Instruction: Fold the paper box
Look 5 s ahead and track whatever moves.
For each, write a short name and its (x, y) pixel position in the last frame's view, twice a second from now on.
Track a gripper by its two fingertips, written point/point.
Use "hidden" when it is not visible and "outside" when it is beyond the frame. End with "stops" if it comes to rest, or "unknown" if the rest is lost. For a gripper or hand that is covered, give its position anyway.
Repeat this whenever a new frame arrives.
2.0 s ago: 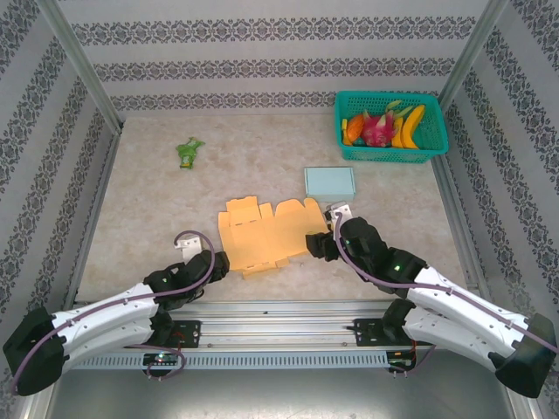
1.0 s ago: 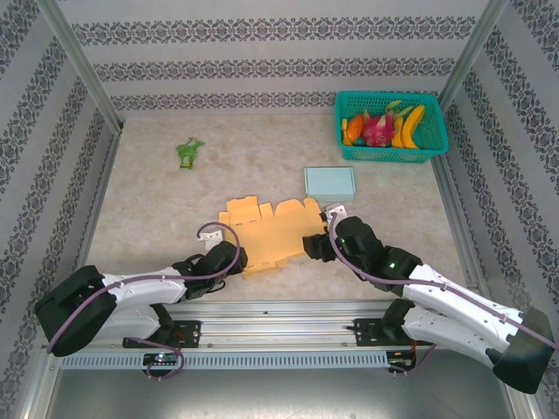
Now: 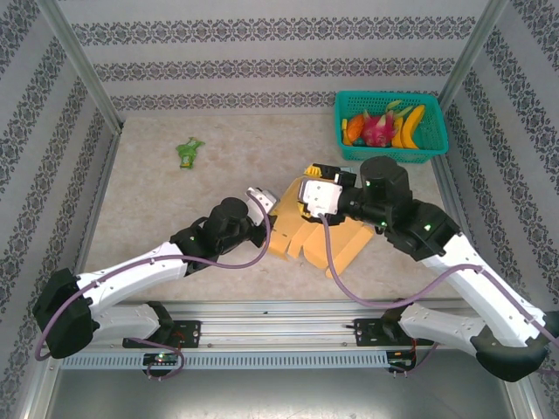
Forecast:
orange paper box: (317, 227) (319, 233) (321, 239) (321, 243) (322, 247) (322, 250) (321, 250) (317, 250) (307, 246) (280, 230) (274, 228)
robot's left gripper: (275, 212)/(275, 213) (281, 215)/(282, 215) (287, 218)/(288, 218) (287, 220)/(288, 220) (287, 223)/(287, 223) (288, 224)/(288, 224) (287, 225)/(288, 226) (287, 226)/(287, 226) (256, 213)/(269, 225) (207, 221)/(222, 221) (210, 220)/(224, 221)
robot's right gripper: (299, 203)/(305, 176) (310, 204)/(305, 179) (313, 205)/(308, 190) (313, 209)/(310, 202) (318, 208)/(315, 200) (320, 211)/(317, 204) (319, 212)/(316, 206) (318, 210)/(318, 210) (319, 202)/(319, 202) (311, 203)/(312, 203) (308, 197)/(308, 197)

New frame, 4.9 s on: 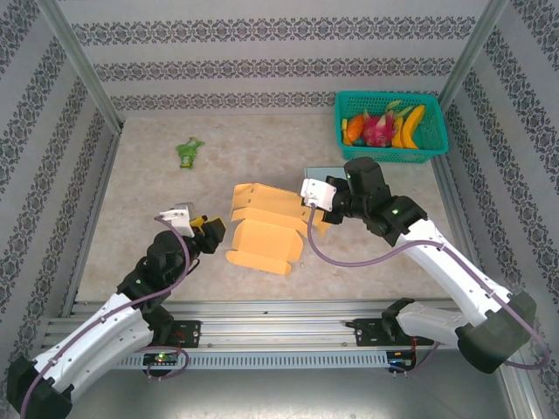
orange paper box: (273, 227) (274, 231) (274, 232) (274, 229) (274, 228) (277, 228) (274, 227) (273, 225) (273, 223) (277, 237) (283, 251)
robot's left gripper: (207, 218)/(221, 218) (216, 219)/(227, 220) (240, 194)/(249, 194) (251, 193)/(259, 193) (249, 196)/(258, 196) (258, 216)/(267, 218) (226, 206)/(234, 205) (230, 212)/(237, 211) (244, 210)/(251, 209) (220, 217)/(230, 217) (221, 230)/(234, 233)
robot's right gripper: (309, 198)/(309, 198) (306, 200)/(306, 200) (306, 200)/(306, 200) (306, 198)/(306, 198) (307, 198)/(307, 198) (308, 198)/(308, 198) (307, 199)/(307, 199) (305, 200)/(305, 200) (306, 199)/(307, 199) (306, 202)/(306, 202) (300, 209)/(300, 209)

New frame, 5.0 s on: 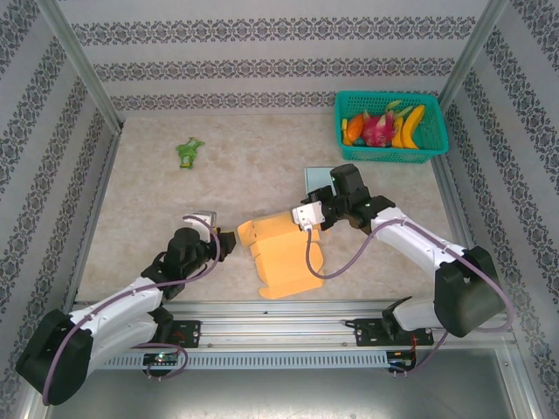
orange paper box: (283, 251) (284, 251) (284, 251) (283, 253) (281, 251) (276, 248) (267, 243) (269, 246) (270, 248) (269, 247) (266, 245)
robot's left gripper: (220, 230)/(233, 233) (229, 232)/(242, 237) (236, 238)/(249, 245) (242, 242)/(255, 249) (247, 238)/(260, 244) (242, 230)/(254, 234) (234, 219)/(239, 219) (231, 223)/(244, 223) (234, 226)/(250, 228) (247, 221)/(248, 222) (242, 221)/(243, 221)

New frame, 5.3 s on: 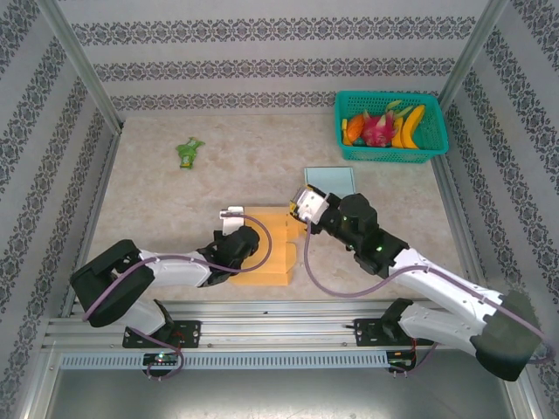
orange paper box: (264, 244) (256, 246) (251, 246) (250, 247) stops
robot's left gripper: (236, 222)/(237, 222) (228, 226)/(229, 226) (219, 228)/(221, 228) stops
robot's right gripper: (292, 202)/(299, 191) (280, 211)/(295, 209) (271, 215)/(286, 214) (268, 220)/(282, 220) (275, 216)/(287, 218) (286, 212)/(296, 216) (288, 201)/(295, 206) (288, 202)/(299, 204) (277, 210)/(291, 209) (266, 213)/(281, 210) (288, 220)/(303, 217)

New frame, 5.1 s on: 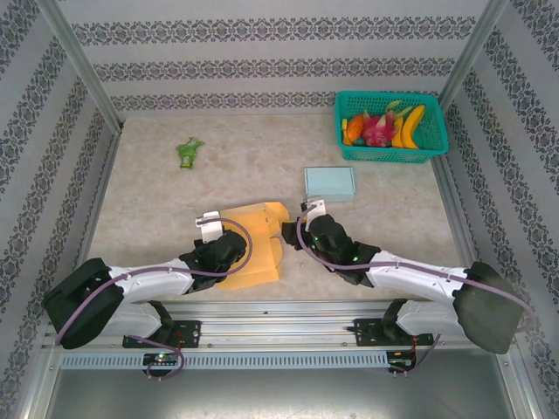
robot's right gripper: (285, 223)/(298, 220) (273, 227)/(284, 224) (255, 231)/(264, 228) (253, 234)/(263, 232) (281, 231)/(295, 225) (285, 234)/(296, 227) (277, 240)/(287, 231) (273, 237)/(282, 229) (273, 229)/(282, 223) (263, 236)/(272, 230) (268, 226)/(274, 223)

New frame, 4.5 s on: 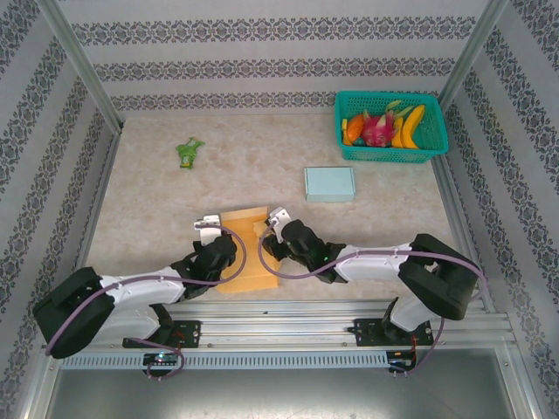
orange paper box: (245, 249) (252, 244) (258, 242) (262, 242) (263, 242) (260, 243) (262, 243) (259, 243) (267, 246) (277, 250) (280, 250)
robot's left gripper: (220, 229)/(221, 229) (221, 231)/(222, 231) (225, 230)/(226, 230) (227, 229)/(228, 229) (228, 228)/(229, 228) (225, 230)/(226, 230) (225, 230)/(226, 230) (224, 227)/(225, 227) (239, 225)/(240, 225) (257, 223)/(258, 223) (260, 223)/(261, 223)
robot's right gripper: (263, 236)/(272, 230) (268, 226)/(274, 223) (271, 217)/(278, 214) (279, 213)/(282, 212) (280, 211)/(287, 208) (275, 216)/(284, 212) (277, 214)/(282, 213) (275, 221)/(289, 215) (297, 209)/(312, 204) (298, 215)/(313, 211) (306, 220)/(321, 217)

